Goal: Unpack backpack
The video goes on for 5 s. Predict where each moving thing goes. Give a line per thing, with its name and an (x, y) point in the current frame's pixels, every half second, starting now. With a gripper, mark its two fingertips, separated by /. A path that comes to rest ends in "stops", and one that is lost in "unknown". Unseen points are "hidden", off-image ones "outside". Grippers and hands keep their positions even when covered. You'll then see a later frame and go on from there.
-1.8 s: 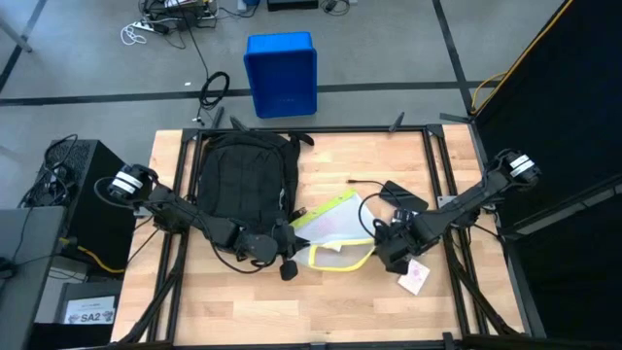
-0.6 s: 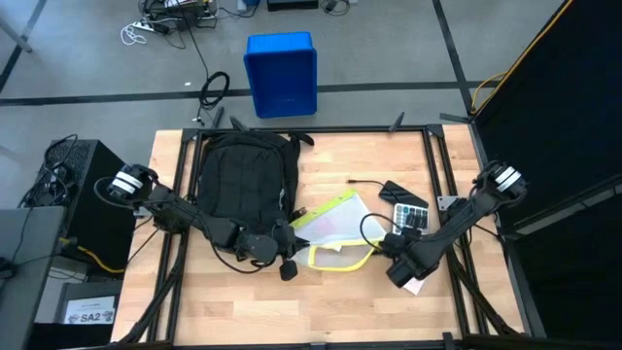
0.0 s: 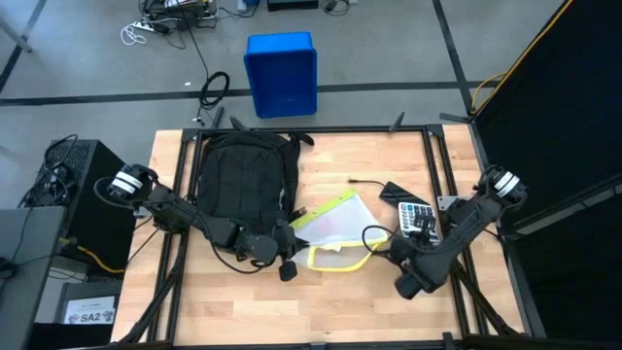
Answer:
white calculator: (418, 223) (401, 242) (363, 258) (345, 255) (338, 234) (333, 223) stops
round pink item: (328, 227) (328, 227) (328, 227) (327, 227) (320, 228) (313, 228) stops
robot's right gripper: (413, 235)/(413, 235) (403, 259)/(403, 258) (373, 287)/(373, 287) (347, 261)/(347, 261) (338, 243)/(338, 243) (335, 235)/(335, 234) (348, 251)/(346, 238) (387, 282)/(385, 268) (397, 258)/(397, 244) (400, 252)/(401, 243) (400, 254)/(401, 245)

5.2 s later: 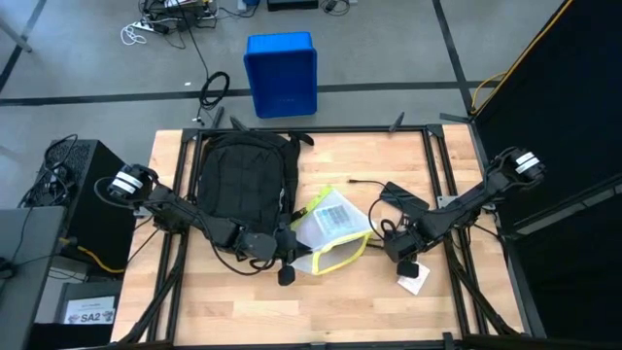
black pen: (387, 249) (385, 255) (366, 251) (347, 248) (335, 252) (332, 252) stops
robot's right gripper: (401, 252)/(401, 249) (403, 257)/(403, 257) (381, 259)/(381, 258) (361, 248)/(361, 248) (343, 247)/(342, 247) (382, 263)/(380, 257) (393, 281)/(392, 264) (403, 276)/(404, 262) (421, 280)/(412, 264) (427, 281)/(415, 259) (416, 287)/(406, 263)

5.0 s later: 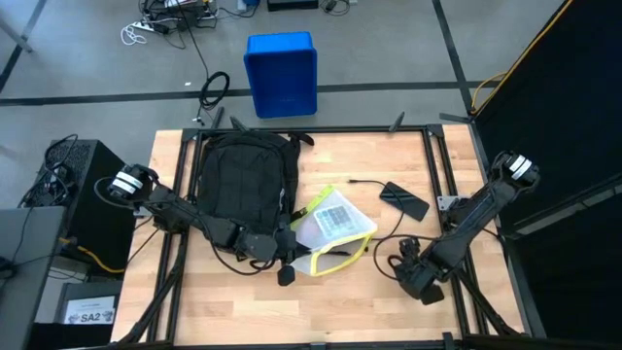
translucent pouch with yellow zipper: (328, 230) (328, 230) (328, 230) (328, 230) (328, 230) (328, 231) (325, 232) (320, 233) (314, 234) stops
pink sticky note pad: hidden hidden hidden hidden (381, 274) (365, 265) (342, 253) (338, 252) stops
robot's right gripper: (416, 287)/(406, 263) (431, 287)/(415, 265) (426, 285)/(414, 265) (418, 286)/(411, 269) (402, 288)/(396, 270) (363, 279)/(357, 261) (343, 266)/(336, 248) (343, 270)/(336, 253) (331, 254)/(327, 237) (334, 260)/(329, 240) (351, 252)/(346, 237)

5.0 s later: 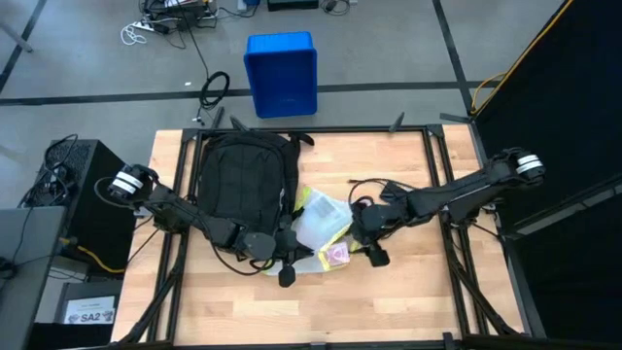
white calculator: (327, 215) (327, 215) (327, 215) (329, 219) (331, 223) (331, 232) (330, 237) stops
pink sticky note pad: (336, 254) (336, 255) (336, 255) (332, 260) (329, 262) (320, 270) hidden hidden hidden hidden hidden
robot's left gripper: (314, 252)/(314, 252) (314, 252)/(314, 252) (313, 253)/(313, 253) (314, 251)/(314, 252) (314, 238)/(314, 249) (314, 271)/(312, 286) (342, 284)/(343, 300) (343, 274)/(346, 288) (337, 261)/(341, 273) (340, 258)/(344, 271) (341, 252)/(346, 263)
robot's right gripper: (351, 252)/(346, 237) (367, 221)/(363, 208) (359, 216)/(356, 208) (362, 224)/(362, 224) (362, 230)/(362, 230) (360, 241)/(360, 241) (342, 250)/(342, 250) (341, 251)/(341, 251) (341, 255)/(341, 255) stops

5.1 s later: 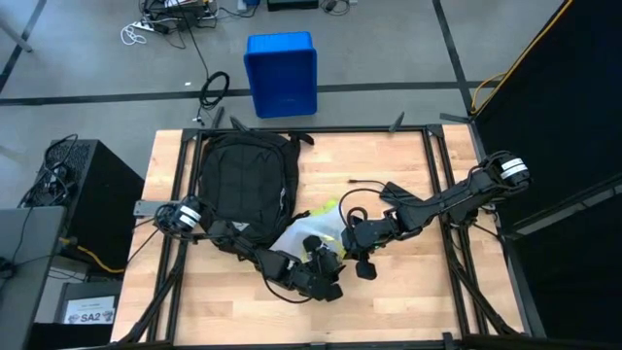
translucent pouch with yellow zipper: (312, 243) (315, 243) (318, 242) (325, 239) (334, 234) (340, 230) stops
white calculator: (328, 240) (329, 240) (330, 240) (336, 235) (346, 225) (352, 220) stops
round pink item: hidden hidden (294, 244) (301, 241) (311, 235) (319, 231) stops
robot's left gripper: (342, 252)/(346, 261) (344, 265)/(344, 265) (341, 277)/(341, 277) (334, 284)/(334, 284) (315, 298)/(315, 298) (305, 303)/(305, 303) (310, 271)/(311, 277) (280, 270)/(281, 274) (270, 262)/(270, 263) (256, 242)/(257, 243) (236, 231)/(239, 244)
robot's right gripper: (341, 259)/(341, 259) (349, 265)/(349, 265) (364, 259)/(364, 259) (372, 245)/(372, 245) (389, 221)/(389, 221) (396, 216)/(396, 216) (395, 223)/(395, 219) (388, 231)/(388, 222) (392, 245)/(391, 233) (375, 258)/(373, 247) (350, 269)/(347, 257)

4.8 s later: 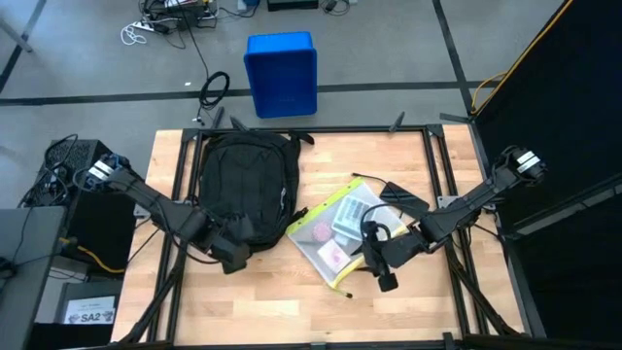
translucent pouch with yellow zipper: (343, 231) (343, 231) (344, 231) (356, 233) (372, 235) (379, 235) stops
white calculator: (354, 219) (354, 219) (354, 219) (366, 219) (383, 220) (389, 221) (390, 222) (390, 222) (391, 222) stops
black pen: (316, 243) (316, 243) (317, 243) (328, 244) (344, 245) (349, 246) (350, 246) (350, 246) (350, 244) (351, 238) (352, 233)
pink sticky note pad: (333, 256) (333, 256) (334, 256) (344, 257) (360, 258) (366, 259) (366, 259) (366, 258) (365, 256) (364, 250) (363, 243)
round pink item: (322, 232) (322, 232) (322, 232) (333, 233) (350, 235) (356, 235) (357, 235) (357, 235) (357, 233) (357, 226) (357, 221)
black backpack: (248, 191) (248, 191) (251, 189) (259, 190) (269, 193) stops
robot's left gripper: (241, 234)/(243, 242) (230, 227)/(232, 241) (229, 212)/(233, 224) (247, 216)/(248, 218) (276, 206)/(276, 206) (280, 191)/(280, 191) (278, 193)/(278, 193) (276, 195)/(276, 195) stops
robot's right gripper: (355, 268)/(352, 256) (346, 265)/(343, 253) (343, 261)/(341, 250) (343, 259)/(340, 249) (343, 259)/(341, 249) (365, 268)/(362, 259) (379, 282)/(376, 272) (373, 299)/(367, 285) (363, 286)/(358, 267) (358, 274)/(356, 265) (344, 260)/(344, 260)

